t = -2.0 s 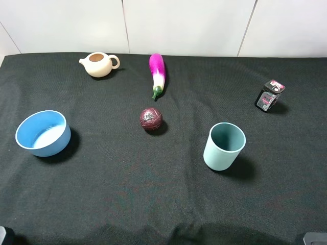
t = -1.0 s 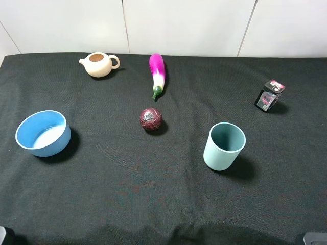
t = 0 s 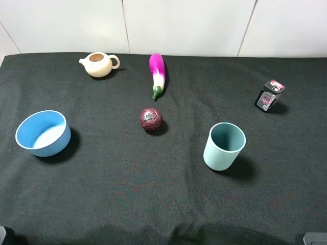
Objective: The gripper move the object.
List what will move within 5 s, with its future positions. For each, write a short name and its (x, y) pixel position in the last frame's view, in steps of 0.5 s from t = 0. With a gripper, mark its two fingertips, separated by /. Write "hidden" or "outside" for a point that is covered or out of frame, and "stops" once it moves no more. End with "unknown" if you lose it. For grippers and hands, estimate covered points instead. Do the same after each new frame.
black robot gripper: outside outside outside (6, 147)/(4, 142) (11, 144)/(9, 138) (22, 144)/(20, 138) (43, 146)/(39, 140) (60, 154)/(52, 143) (63, 157)/(50, 140) (63, 154)/(49, 138) (58, 150)/(52, 142)

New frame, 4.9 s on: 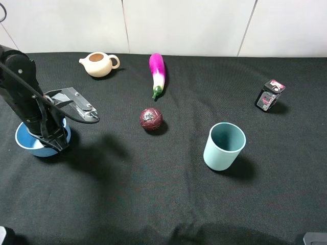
blue bowl: (43, 133) (45, 131) (44, 131) (39, 127) (25, 102) (31, 80) (66, 67) (108, 49) (140, 42) (157, 49) (169, 52)
black robot gripper: (59, 151)/(52, 141) (58, 148)/(53, 143) (57, 148)/(54, 144) (52, 146)/(49, 141) (43, 122)/(40, 118) (52, 98)/(49, 93) (87, 84)/(84, 80) (126, 66)/(123, 62) (156, 59)/(153, 56) (173, 66)/(170, 63) (184, 69)/(182, 65)

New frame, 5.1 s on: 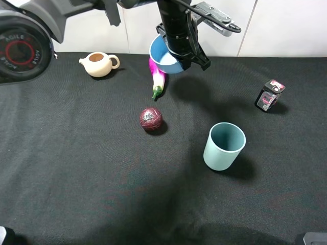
blue bowl: (171, 53) (177, 57) (183, 62) (184, 62) (186, 69) (187, 72) stops
black robot gripper: (186, 69)/(183, 66) (191, 73)/(189, 69) (197, 77)/(194, 73) (198, 77)/(195, 73) (199, 78)/(192, 71) (201, 80)/(188, 68) (196, 76)/(184, 65) (187, 69)/(181, 63) (175, 58)/(172, 56) (173, 40)/(170, 38) (176, 14)/(173, 13)

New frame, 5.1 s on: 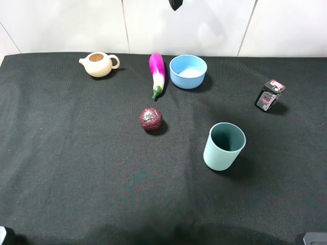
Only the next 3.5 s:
black robot gripper: (176, 10)/(174, 9) (164, 25)/(161, 24) (132, 28)/(129, 27) (83, 34)/(79, 32) outside outside outside outside

